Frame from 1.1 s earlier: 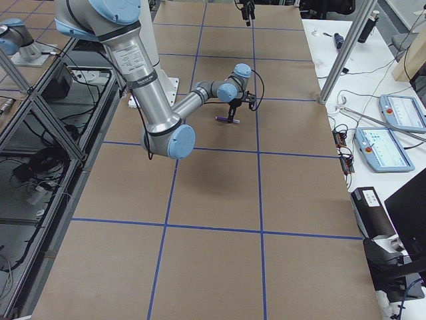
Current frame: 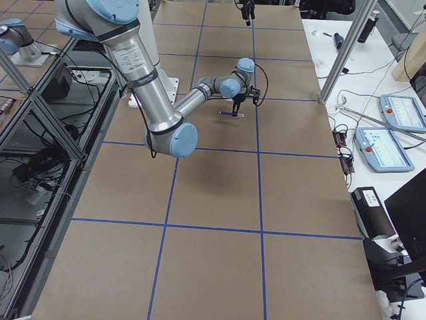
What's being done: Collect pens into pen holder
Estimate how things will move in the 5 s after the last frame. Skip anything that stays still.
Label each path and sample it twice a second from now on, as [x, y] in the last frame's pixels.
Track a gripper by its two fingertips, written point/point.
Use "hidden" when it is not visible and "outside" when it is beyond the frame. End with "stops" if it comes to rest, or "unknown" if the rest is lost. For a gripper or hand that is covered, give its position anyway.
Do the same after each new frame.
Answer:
purple pen: [232, 114] [238, 97] [243, 81] [239, 75] [236, 80] [233, 85] [230, 89] stops
robot's left gripper: [253, 21]/[249, 27] [253, 21]/[249, 27] [253, 21]/[249, 27] [252, 21]/[248, 27] [251, 21]/[247, 27] [251, 21]/[247, 27] [251, 21]/[247, 27] [250, 16]/[248, 23] [250, 13]/[248, 21] [247, 4]/[245, 9] outside/[238, 4]
robot's right gripper: [235, 114]/[234, 116] [245, 96]/[245, 98] [245, 81]/[245, 83] [241, 74]/[240, 77] [238, 74]/[238, 76] [239, 75]/[238, 77] [239, 70]/[237, 80] [247, 84]/[245, 96] [257, 112]/[256, 125] [263, 151]/[264, 169] [255, 181]/[256, 202]

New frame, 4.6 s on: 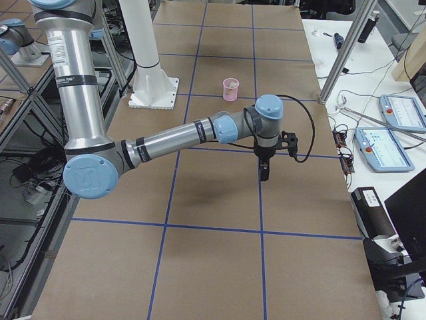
robot's right gripper: [261, 162]/[263, 181] [253, 184]/[254, 206] [247, 195]/[247, 217] [246, 198]/[245, 220] [245, 196]/[244, 219] [241, 197]/[240, 219] [241, 200]/[239, 222] stops

